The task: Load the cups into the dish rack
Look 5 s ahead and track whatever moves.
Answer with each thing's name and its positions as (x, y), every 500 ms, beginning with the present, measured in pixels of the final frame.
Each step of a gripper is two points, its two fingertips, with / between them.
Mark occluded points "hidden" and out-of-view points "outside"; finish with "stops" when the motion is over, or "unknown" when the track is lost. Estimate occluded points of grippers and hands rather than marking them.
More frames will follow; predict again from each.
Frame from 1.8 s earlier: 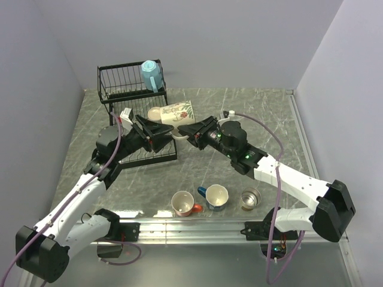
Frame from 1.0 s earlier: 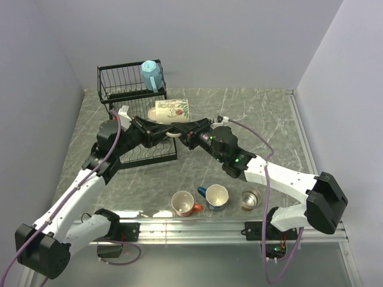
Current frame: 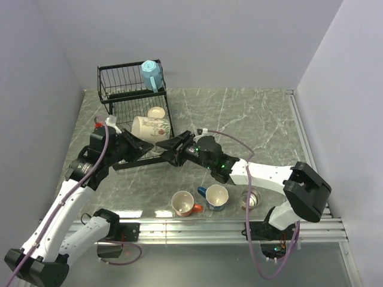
cream floral mug: (150, 130) (135, 144) (128, 145) (123, 134) (122, 121) stops
orange mug: (184, 204) (184, 204) (184, 204) (184, 204) (184, 204) (184, 204) (184, 204) (184, 204) (178, 203) (168, 190) (166, 150)
robot's left gripper: (150, 146)/(152, 145) (132, 157)/(134, 155) (128, 152)/(131, 150) (126, 141)/(128, 140) (123, 134)/(132, 129) (116, 136)/(130, 128) (124, 157)/(137, 149) (125, 160)/(138, 152) (125, 162)/(138, 154) (122, 159)/(136, 150) (126, 133)/(136, 125)
robot's right gripper: (156, 144)/(158, 152) (153, 146)/(154, 154) (164, 148)/(165, 156) (183, 155)/(184, 162) (194, 159)/(196, 166) (192, 157)/(198, 162) (182, 183)/(191, 181) (180, 195)/(188, 189) (184, 197)/(185, 196) (178, 192)/(178, 192) (183, 133)/(184, 133)

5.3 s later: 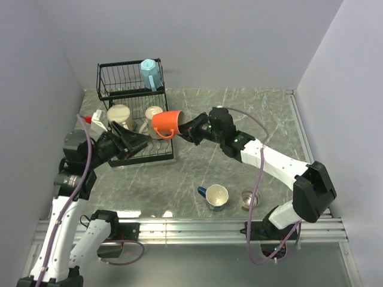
orange mug: (167, 123) (166, 116) (160, 120) (158, 119) (154, 121) (139, 132) (130, 139) (126, 143) stops
robot's left gripper: (146, 143)/(151, 136) (153, 138)/(153, 131) (155, 134)/(154, 127) (156, 129)/(156, 128) (150, 131)/(151, 130) (136, 140)/(137, 139) (124, 152)/(126, 151) (124, 150)/(125, 149) (118, 150)/(121, 149) (110, 156)/(128, 150) (108, 149)/(126, 140)
robot's right gripper: (174, 130)/(174, 130) (169, 123)/(169, 124) (163, 128)/(163, 128) (162, 125)/(162, 126) (159, 120)/(161, 131) (172, 134)/(177, 144) (204, 144)/(209, 152) (218, 155)/(225, 161) (224, 163)/(231, 168) (235, 176)/(246, 180) (242, 188)/(252, 191)

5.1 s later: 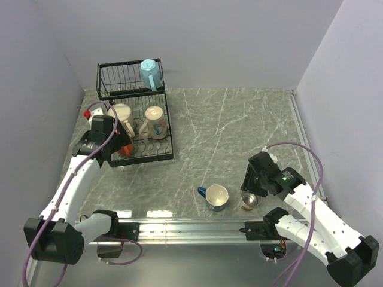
cream and brown steel tumbler: (250, 199) (251, 199) (244, 169) (202, 136) (175, 133) (165, 137) (159, 136) (154, 134) (146, 135) (147, 139) (147, 144)
robot's left gripper: (109, 149)/(127, 139) (109, 148)/(126, 138) (113, 143)/(130, 132) (152, 132)/(155, 123) (160, 140)/(153, 131) (161, 139)/(155, 130) (161, 138)/(158, 131) (157, 130)/(161, 123) (134, 135)/(148, 130) (141, 144)/(156, 142) (140, 145)/(155, 143)
robot's right gripper: (242, 188)/(252, 192) (240, 194)/(243, 196) (239, 172)/(239, 172) (206, 133)/(206, 133) (179, 129)/(179, 129) (168, 136)/(168, 136) (166, 135)/(166, 135) (192, 137)/(201, 140) (218, 156)/(228, 160) (225, 163)/(234, 167) (219, 170)/(228, 173)

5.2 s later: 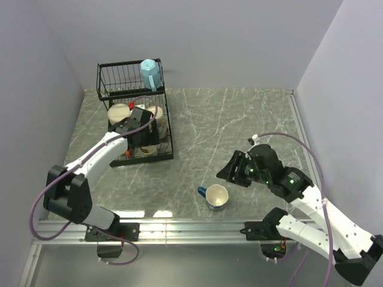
dark blue mug: (215, 197) (215, 197) (214, 195) (213, 187) (209, 173) (202, 161) (200, 155) (197, 153) (193, 152) (188, 150) (158, 98)
robot's left gripper: (137, 144)/(155, 141) (134, 134)/(153, 130) (140, 136)/(158, 131) (140, 136)/(159, 131) (160, 146)/(175, 135) (178, 149)/(193, 138) (181, 154)/(196, 143) (187, 148)/(196, 141) (192, 143)/(194, 142) (181, 137)/(184, 136) (146, 87)/(149, 85)
robot's right gripper: (218, 175)/(226, 179) (222, 189)/(232, 191) (222, 193)/(229, 194) (222, 194)/(222, 194) (222, 167)/(222, 167) (216, 163)/(216, 163) (215, 155)/(216, 155) (214, 153)/(214, 153) (209, 155)/(211, 155) (203, 144)/(219, 145) (216, 148)/(232, 149)

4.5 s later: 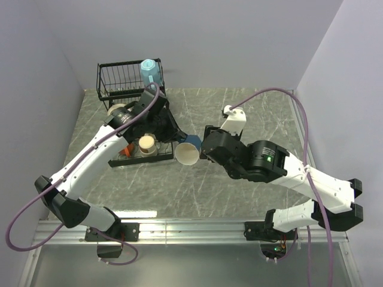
dark blue mug: (188, 149) (156, 95) (130, 66) (118, 58) (119, 60) (123, 68) (129, 75) (128, 75) (126, 75) (125, 76) (121, 76)
robot's left gripper: (181, 137)/(184, 136) (146, 86)/(149, 85) (115, 55)/(119, 53) (113, 57)/(116, 56) (114, 61)/(117, 59) (116, 68)/(124, 66) (115, 74)/(128, 68) (111, 72)/(128, 64) (111, 68)/(126, 60) (108, 71)/(124, 63) (102, 69)/(118, 59)
robot's right gripper: (203, 144)/(219, 145) (216, 148)/(232, 149) (222, 155)/(238, 154) (204, 151)/(218, 149) (204, 147)/(218, 145) (205, 146)/(218, 145) (208, 147)/(221, 146) (208, 147)/(220, 146) (206, 146)/(218, 145) stops

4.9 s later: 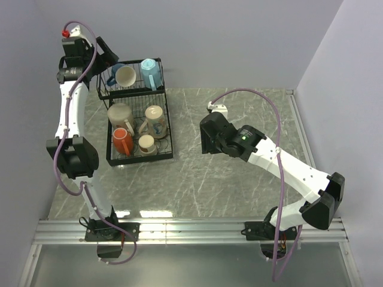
dark blue mug: (123, 75) (114, 78) (113, 77) (113, 77) (114, 77) (121, 75) (105, 74) (111, 70) (122, 69) (128, 74) (131, 78)
robot's left gripper: (101, 68)/(118, 58) (102, 75)/(116, 64) (100, 74)/(113, 64) (97, 75)/(111, 66) (106, 77)/(114, 72) (113, 77)/(113, 77) (100, 78)/(100, 78) (104, 72)/(104, 71) (120, 73)/(119, 72) (132, 79)/(132, 79) (133, 87)/(133, 87)
robot's right gripper: (204, 146)/(215, 145) (206, 147)/(217, 145) (206, 147)/(217, 145) (207, 148)/(217, 147) (207, 148)/(218, 147) (203, 146)/(213, 144) (157, 98)/(176, 96) (141, 73)/(149, 83) (132, 84)/(141, 90) (137, 93)/(149, 89) (133, 93)/(141, 90)

